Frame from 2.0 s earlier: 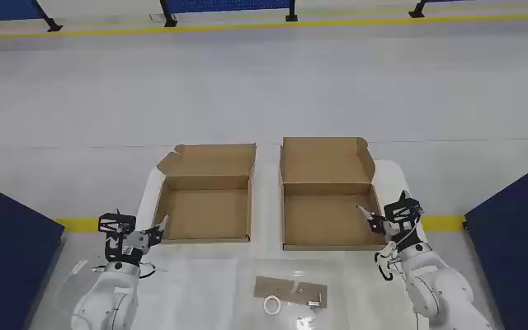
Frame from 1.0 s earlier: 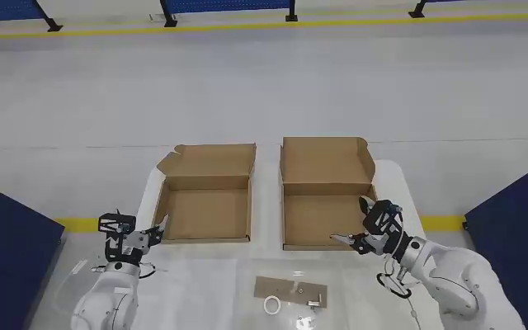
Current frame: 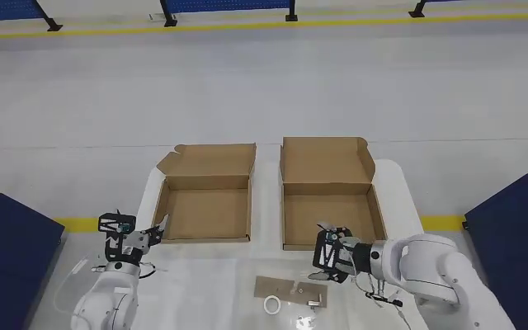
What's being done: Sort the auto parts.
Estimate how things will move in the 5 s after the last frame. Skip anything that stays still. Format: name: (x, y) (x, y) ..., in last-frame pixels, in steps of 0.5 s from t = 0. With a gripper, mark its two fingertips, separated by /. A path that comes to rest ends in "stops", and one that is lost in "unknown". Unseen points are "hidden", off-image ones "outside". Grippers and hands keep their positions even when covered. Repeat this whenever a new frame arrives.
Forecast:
robot's right gripper: (310, 281)/(321, 223) (303, 290)/(311, 232) (307, 312)/(310, 252) (312, 320)/(312, 259) outside/(312, 273) outside/(313, 275) outside/(313, 278) outside/(313, 279) outside/(313, 283) (314, 320)/(313, 296) (312, 319)/(311, 295)

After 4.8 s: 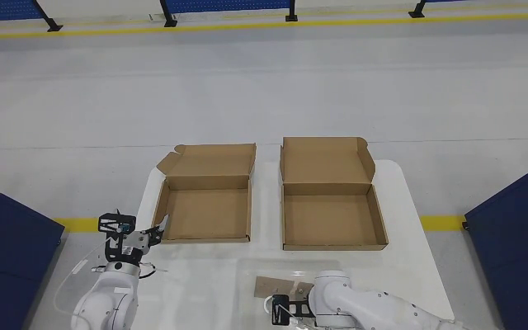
robot's right gripper: (314, 320)/(313, 296) (313, 317)/(312, 300) (313, 313)/(313, 304) (311, 312)/(311, 303) (315, 316)/(315, 305) (318, 321)/(317, 299) (326, 325)/(325, 300) (327, 320)/(326, 303) (321, 306)/(321, 305) (325, 320)/(325, 291) (326, 319)/(327, 294)

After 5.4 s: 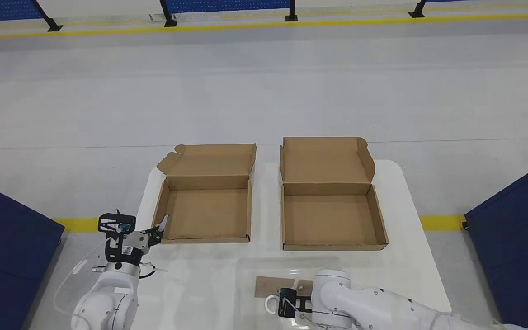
L-shaped metal fitting: hidden hidden hidden hidden (311, 294) (316, 288) (325, 280) (332, 272) (329, 264) (331, 249) (352, 237)
robot's right gripper: (325, 307)/(325, 303) (320, 303)/(320, 299) (313, 298)/(314, 293) (308, 298)/(309, 293) (316, 300)/(316, 295) (314, 302)/(314, 297) (335, 294)/(334, 289) (338, 284)/(336, 280) (334, 282)/(330, 278) (344, 261)/(339, 259) (380, 256)/(371, 254)

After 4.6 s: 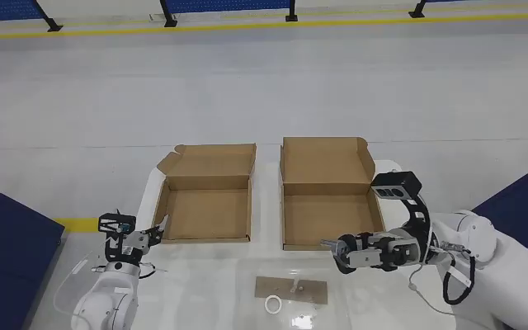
L-shaped metal fitting: (332, 246) (357, 235) (386, 220) (416, 196) (394, 200) (378, 203) (393, 197) (407, 192) stops
robot's right gripper: (343, 260)/(338, 258) (392, 254)/(382, 253) (415, 237)/(402, 238) (452, 208)/(439, 211) (436, 205)/(424, 209) (401, 216)/(391, 219) (476, 196)/(464, 201) (447, 200)/(435, 204) (451, 200)/(439, 204) (455, 197)/(443, 201) (437, 203)/(426, 207)

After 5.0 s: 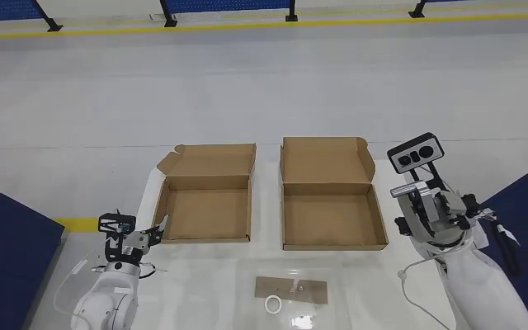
L-shaped metal fitting: (411, 191) (403, 187) (396, 183) (387, 183) (384, 185) (378, 191) (371, 205) (359, 215) (351, 217) (348, 213) (345, 209)
robot's right gripper: (437, 203)/(426, 207) (430, 199)/(419, 203) (418, 195)/(407, 199) (408, 192)/(397, 195) (405, 198)/(395, 201) (391, 197)/(382, 200) (378, 220)/(373, 221) (361, 224)/(358, 225) (351, 228)/(350, 228) (350, 216)/(353, 216) (343, 209)/(346, 209)

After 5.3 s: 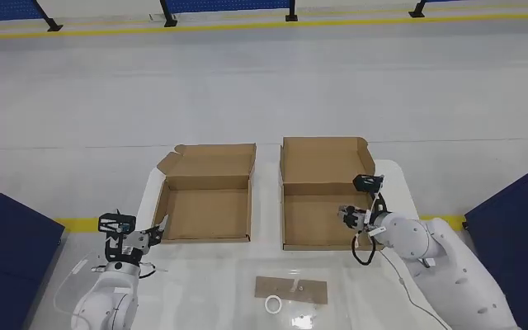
L-shaped metal fitting: (341, 213) (349, 211) (356, 212) hidden hidden hidden hidden hidden (356, 219) stops
robot's right gripper: (340, 214)/(343, 214) (349, 211)/(353, 211) (351, 212)/(355, 213) (352, 217)/(355, 218) (345, 217)/(364, 219) (334, 213)/(376, 217) (332, 211)/(376, 215) (310, 218)/(346, 209) (304, 248)/(330, 220) (297, 278)/(315, 235) (296, 313)/(305, 260)

